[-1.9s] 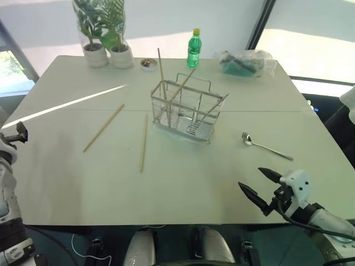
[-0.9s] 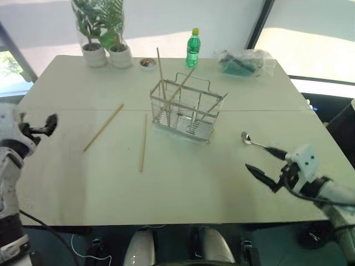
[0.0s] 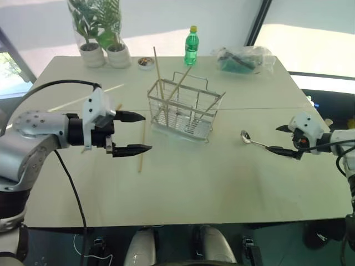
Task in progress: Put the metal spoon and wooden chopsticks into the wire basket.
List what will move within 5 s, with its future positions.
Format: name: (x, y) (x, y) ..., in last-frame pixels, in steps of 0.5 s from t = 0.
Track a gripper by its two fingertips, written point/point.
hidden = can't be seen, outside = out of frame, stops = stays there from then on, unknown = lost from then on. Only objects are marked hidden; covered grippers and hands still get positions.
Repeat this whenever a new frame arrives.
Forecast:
metal spoon: (266, 147) (266, 147) (265, 147) (263, 147) (255, 100) (218, 57) (197, 93) (191, 109) (192, 110) (195, 110) (196, 110)
left gripper: (146, 119)/(153, 147) (148, 121)/(154, 150) (148, 119)/(153, 148) (147, 119)/(152, 148) (145, 112)/(153, 141) (144, 107)/(152, 135) (141, 102)/(150, 130) (138, 96)/(148, 123) (119, 99)/(132, 119) (97, 106)/(113, 116) (99, 111)/(114, 123)
right gripper: (276, 129)/(265, 148) (262, 133)/(254, 151) (258, 144)/(256, 147) (257, 143)/(254, 146) (252, 96)/(250, 99) (217, 56)/(215, 59) (208, 68)/(197, 72) (229, 44)/(209, 51) (227, 70)/(211, 86) (218, 111)/(208, 138) (223, 120)/(210, 147)

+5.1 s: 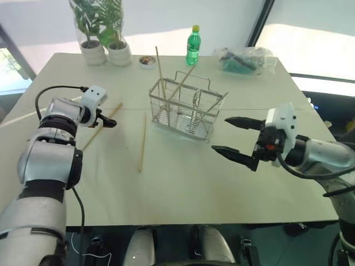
wooden chopstick: (104, 128) (105, 127) (94, 83) (92, 32) (148, 14) (174, 58) (177, 90) stops
wooden chopstick: (144, 143) (144, 143) (144, 143) (144, 143) (144, 143) (144, 143) (144, 143) (144, 143) (143, 143) (143, 143) (136, 143)
left gripper: (100, 112)/(115, 125) (106, 122)/(110, 125) (94, 81)/(97, 83) (88, 28)/(91, 30) (140, 10)/(143, 10) (170, 47)/(177, 50) (131, 41)/(151, 46) (99, 63)/(118, 70) (124, 105)/(140, 113) (133, 119)/(142, 123) (136, 130)/(139, 131)
right gripper: (224, 120)/(211, 146) (232, 113)/(217, 137) (234, 116)/(220, 140) (236, 118)/(222, 141) (237, 115)/(221, 138) (242, 112)/(224, 133) (241, 109)/(224, 129) (235, 109)/(218, 129) (230, 109)/(213, 129) (234, 106)/(216, 126) (237, 103)/(219, 122)

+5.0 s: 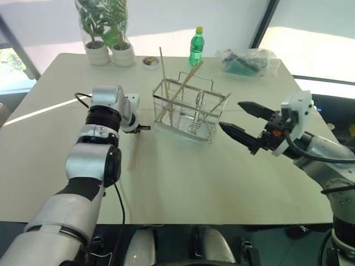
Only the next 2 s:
wooden chopstick: (136, 143) (114, 127) (109, 47) (149, 29) (170, 43)
left gripper: (136, 130)/(139, 131) (112, 115)/(115, 116) (104, 29)/(108, 32) (145, 12)/(148, 13) (170, 31)/(173, 33)
right gripper: (237, 103)/(219, 122) (238, 107)/(220, 127) (237, 111)/(222, 135) (239, 114)/(225, 138) (242, 115)/(227, 138)

